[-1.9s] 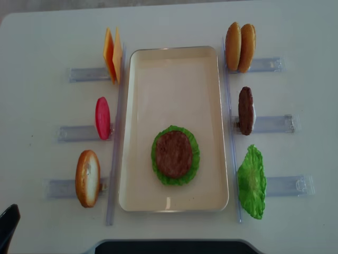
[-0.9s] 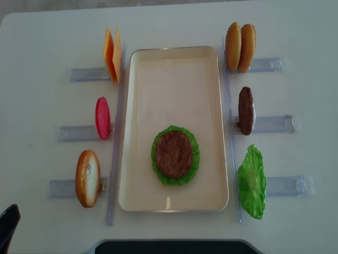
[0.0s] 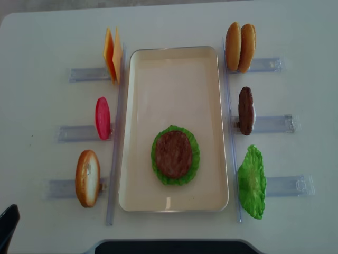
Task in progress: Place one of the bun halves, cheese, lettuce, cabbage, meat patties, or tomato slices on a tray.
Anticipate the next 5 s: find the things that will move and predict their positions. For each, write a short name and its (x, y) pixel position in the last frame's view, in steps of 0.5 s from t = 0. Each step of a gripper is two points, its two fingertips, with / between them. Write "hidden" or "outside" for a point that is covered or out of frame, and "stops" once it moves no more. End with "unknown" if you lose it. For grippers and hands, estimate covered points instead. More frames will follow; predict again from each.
black robot gripper: (0, 204)/(15, 205) outside outside (1, 34)/(29, 35) (26, 21)/(54, 19) (52, 21)/(78, 19) (78, 32)/(103, 28) (99, 39)/(124, 35) (105, 36)/(129, 31) (108, 42)/(131, 38) (110, 50)/(132, 46)

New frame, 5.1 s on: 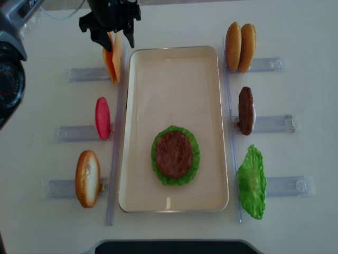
orange cheese slice: (117, 56) (117, 56) (117, 56) (117, 55) (117, 47) (111, 15) (100, 20) (70, 87) (53, 134) (91, 135) (143, 125)
black robot gripper: (110, 51)/(133, 47) (109, 50)/(130, 47) (111, 55)/(130, 52) (112, 56)/(123, 55) (112, 44)/(117, 45) (105, 12)/(111, 13) (94, 17)/(99, 17) (64, 87)/(68, 86) (47, 140)/(51, 139) (85, 140)/(88, 139) (135, 126)/(139, 125)

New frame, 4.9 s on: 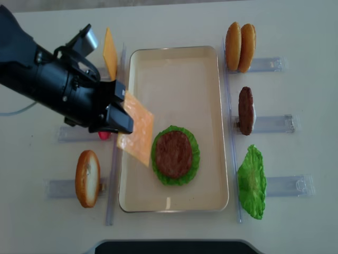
orange cheese slice: (136, 128) (174, 110) (178, 113) (176, 131) (175, 138) (173, 137) (170, 140) (172, 134) (178, 143) (177, 142) (176, 141)
black robot gripper: (128, 130)/(132, 129) (164, 110)/(168, 108) (168, 113)/(172, 110) (167, 130)/(170, 128) (166, 138)/(170, 136) (164, 137)/(168, 135) (162, 140)/(166, 138) (164, 135)/(168, 133) (170, 144)/(174, 142) stops

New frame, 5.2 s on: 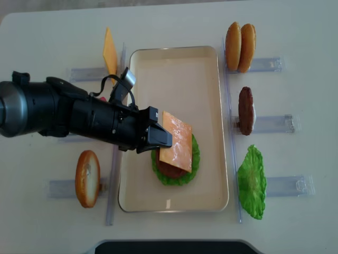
orange cheese slice: (176, 141) (175, 144) (174, 152) stops
black robot gripper: (168, 142)/(172, 140) (167, 145)/(174, 140) (163, 159)/(175, 149) (159, 166)/(175, 155) (152, 165)/(168, 156) (148, 146)/(166, 139) (135, 80)/(156, 77) (106, 58)/(131, 60) (46, 42)/(75, 43) (19, 41)/(48, 41) outside

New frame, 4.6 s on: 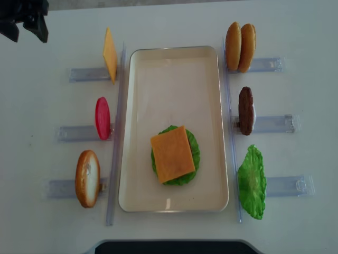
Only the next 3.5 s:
black robot gripper: (16, 41)/(45, 42) outside outside outside (0, 198)/(9, 199) (0, 211)/(21, 213) (0, 209)/(21, 210) (0, 206)/(21, 207)

